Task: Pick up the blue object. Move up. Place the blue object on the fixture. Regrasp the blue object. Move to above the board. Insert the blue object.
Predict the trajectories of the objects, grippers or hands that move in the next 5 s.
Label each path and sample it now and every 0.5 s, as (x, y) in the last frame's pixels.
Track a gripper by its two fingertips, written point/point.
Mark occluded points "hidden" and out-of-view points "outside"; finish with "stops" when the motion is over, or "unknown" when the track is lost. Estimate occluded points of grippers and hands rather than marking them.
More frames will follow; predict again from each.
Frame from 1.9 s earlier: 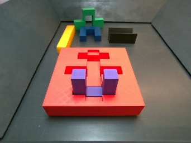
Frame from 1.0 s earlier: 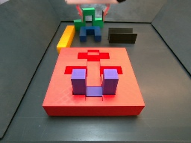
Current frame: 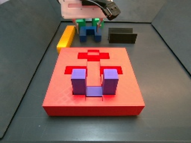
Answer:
blue U-shaped block: (90, 33) (90, 33) (90, 33) (90, 33) (90, 33) (89, 32) (90, 26) (94, 17) (98, 9) (103, 11) (108, 16)
gripper: (96, 32)/(79, 32) (92, 34)/(74, 34) (86, 37)/(79, 38) (86, 37)/(79, 37) (87, 36)/(79, 37) (86, 36)/(79, 36) (85, 28)/(77, 28) (88, 21)/(79, 21) (93, 12)/(83, 12) (102, 5)/(92, 5) (103, 9)/(93, 10)

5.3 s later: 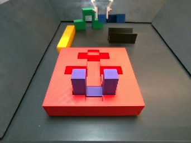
blue U-shaped block: (111, 18) (117, 26) (119, 28) (119, 29) stops
gripper: (107, 18)/(97, 18) (113, 26)/(104, 26) (115, 27)/(106, 27) (119, 26)/(103, 27) (120, 23)/(101, 24) (123, 9)/(102, 9) (123, 8)/(102, 8) (122, 8)/(101, 6) (120, 6)/(99, 1) (118, 8)/(96, 1) (116, 8)/(95, 2)

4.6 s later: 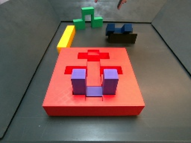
gripper: (118, 8)/(96, 1) (116, 8)/(95, 3) (115, 16)/(95, 13) (119, 16)/(99, 15) (123, 17)/(102, 17) (121, 25)/(101, 25) (114, 28)/(106, 28) (115, 27)/(106, 28) (116, 26)/(107, 27) (114, 26)/(105, 27) (118, 4)/(108, 5)

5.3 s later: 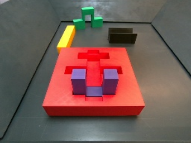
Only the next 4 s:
blue U-shaped block: hidden hidden hidden hidden (107, 7) (102, 20) (97, 32) (96, 40) (95, 47)
gripper: outside outside outside outside outside (94, 4)/(79, 3) (92, 19)/(78, 18) (90, 29)/(77, 29) (89, 37)/(76, 36)

